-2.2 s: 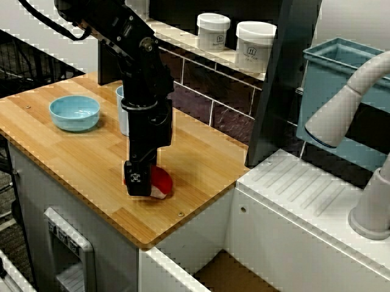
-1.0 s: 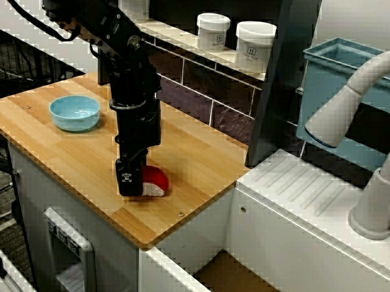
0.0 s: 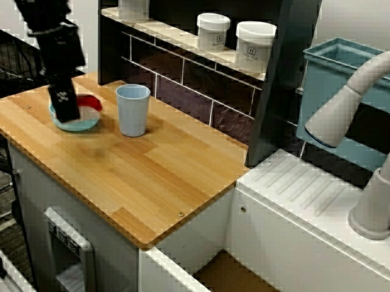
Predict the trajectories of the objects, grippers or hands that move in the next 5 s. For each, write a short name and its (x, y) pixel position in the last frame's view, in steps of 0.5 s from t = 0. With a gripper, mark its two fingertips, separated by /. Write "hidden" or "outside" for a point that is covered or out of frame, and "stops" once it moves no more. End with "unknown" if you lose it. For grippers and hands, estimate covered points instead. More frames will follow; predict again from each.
red and white toy sushi: (79, 107) (69, 84) (71, 83) (72, 95) (73, 107) (74, 111) (74, 111) (76, 113) (85, 122) (97, 133) (108, 144)
light blue bowl: (74, 113) (74, 113) (74, 113) (74, 113) (73, 113) (73, 113) (73, 113) (75, 115) (85, 125) (97, 136) (107, 146)
black robot gripper: (68, 119)/(62, 108) (63, 96)/(54, 85) (66, 95)/(55, 85) (64, 97)/(52, 87) (63, 100)/(50, 89) (61, 99)/(48, 88) (60, 97)/(46, 85) (61, 97)/(47, 86) (72, 109)/(59, 99) (81, 121)/(67, 110) (86, 133)/(71, 121)

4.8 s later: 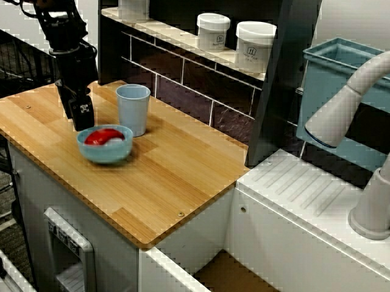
red and white toy sushi: (105, 140) (112, 149) (124, 158) (146, 174) (160, 182) stops
light blue bowl: (105, 144) (111, 150) (123, 161) (146, 176) (161, 184) stops
pale blue cup: (133, 109) (133, 109) (133, 109) (133, 109) (133, 109) (133, 109) (133, 109) (133, 109) (133, 109) (133, 109) (141, 114)
black robot gripper: (85, 129)/(70, 117) (89, 138)/(74, 126) (97, 146)/(82, 133) (114, 163)/(98, 148) (122, 171)/(105, 155) (113, 160)/(98, 146) (104, 132)/(89, 120) (97, 113)/(80, 102) (90, 94)/(72, 85) (105, 104)/(86, 95) (124, 119)/(106, 109)

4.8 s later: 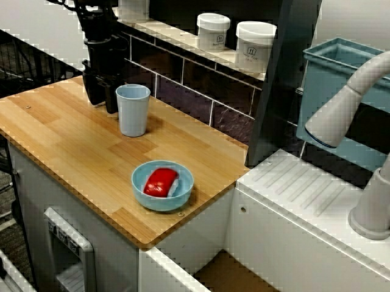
pale blue cup: (133, 109) (151, 121) (159, 127) (168, 132) (169, 132) (169, 132) (169, 132) (175, 135) (186, 143) (190, 146) (190, 146)
black robot gripper: (115, 111)/(97, 103) (133, 129)/(115, 117) (134, 139)/(116, 128) (138, 149)/(120, 137) (132, 145)/(115, 134) (127, 124)/(108, 114) (140, 126)/(121, 116) (156, 132)/(137, 121) (166, 140)/(147, 130) (163, 132)/(144, 123) (162, 108)/(144, 100)

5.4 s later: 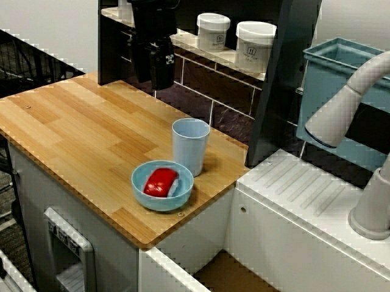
pale blue cup: (190, 146) (190, 146) (190, 146) (190, 146) (190, 146) (189, 145) (188, 144) (165, 124) (141, 105) (107, 88) (96, 72)
black robot gripper: (163, 88)/(144, 80) (173, 105)/(154, 95) (184, 122)/(163, 109) (187, 128)/(166, 114) (190, 133)/(170, 119) (188, 132)/(173, 122) (186, 131)/(176, 124) (161, 110)/(151, 103) (135, 89)/(126, 82) (98, 72)/(89, 70) (87, 57)/(77, 57)

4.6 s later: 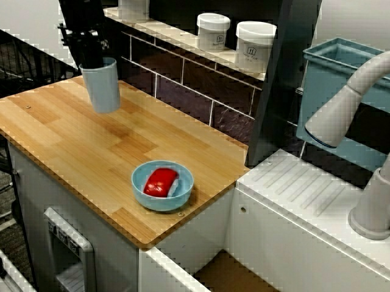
pale blue cup: (101, 85) (95, 69) (87, 68) (92, 74) (97, 80) (99, 84) (98, 86) (98, 88) stops
black robot gripper: (93, 68)/(83, 66) (86, 54)/(76, 55) (79, 55)/(69, 53) (86, 61)/(76, 57) (92, 67)/(83, 62) (95, 70)/(85, 64) (96, 73)/(83, 65) (97, 75)/(81, 66) (98, 76)/(80, 66) (93, 67)/(75, 62) (85, 52)/(67, 49)

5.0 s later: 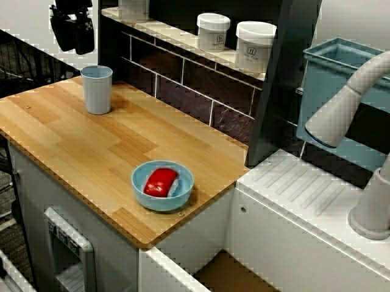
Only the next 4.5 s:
pale blue cup: (97, 89) (97, 89) (97, 89) (101, 92) (113, 99) (127, 110) (140, 119) (152, 129) (161, 137) (168, 142)
black robot gripper: (85, 52)/(67, 49) (84, 64)/(66, 59) (83, 77)/(66, 69) (87, 90)/(71, 82) (99, 104)/(85, 97) (111, 107)/(95, 98) (122, 113)/(105, 102) (133, 129)/(116, 117) (138, 135)/(120, 122) (141, 139)/(123, 127)

